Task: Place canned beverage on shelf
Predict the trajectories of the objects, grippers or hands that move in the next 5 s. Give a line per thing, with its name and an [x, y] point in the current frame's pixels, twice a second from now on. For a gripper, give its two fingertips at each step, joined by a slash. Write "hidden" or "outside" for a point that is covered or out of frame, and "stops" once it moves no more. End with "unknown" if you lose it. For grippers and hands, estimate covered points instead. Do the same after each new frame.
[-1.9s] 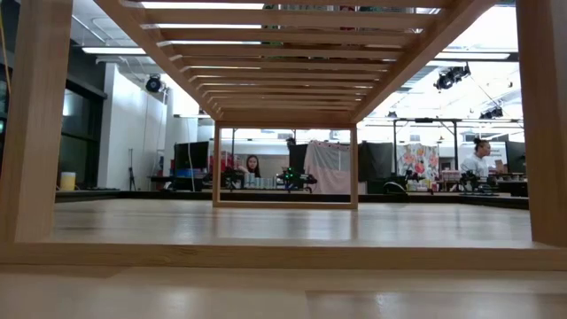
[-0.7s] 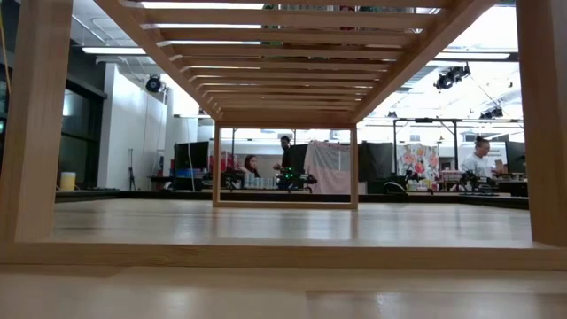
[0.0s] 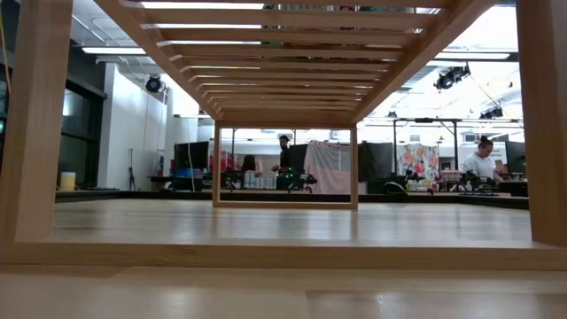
beverage can: hidden hidden hidden [221, 2] [226, 9] [237, 13] [247, 18] stops

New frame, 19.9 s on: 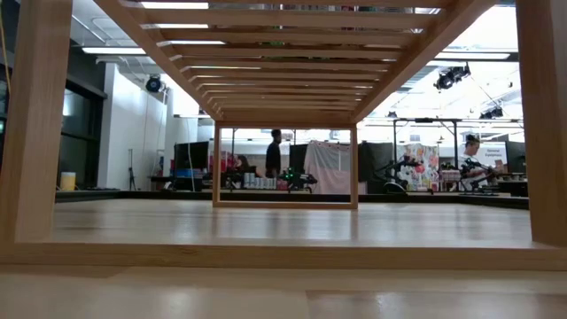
left gripper: outside outside [149, 61]/[212, 48] [154, 76]/[222, 64] [156, 78]/[220, 67] [156, 74]/[212, 67] [156, 75]/[207, 69] [154, 84]/[208, 73] [140, 71]/[190, 64] outside outside

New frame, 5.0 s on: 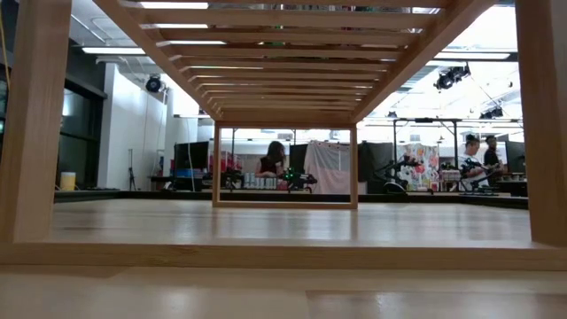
left gripper: outside outside outside outside [197, 27]/[213, 25] [192, 24]/[211, 22] [186, 19]/[209, 18] outside outside outside [122, 44]/[168, 39]

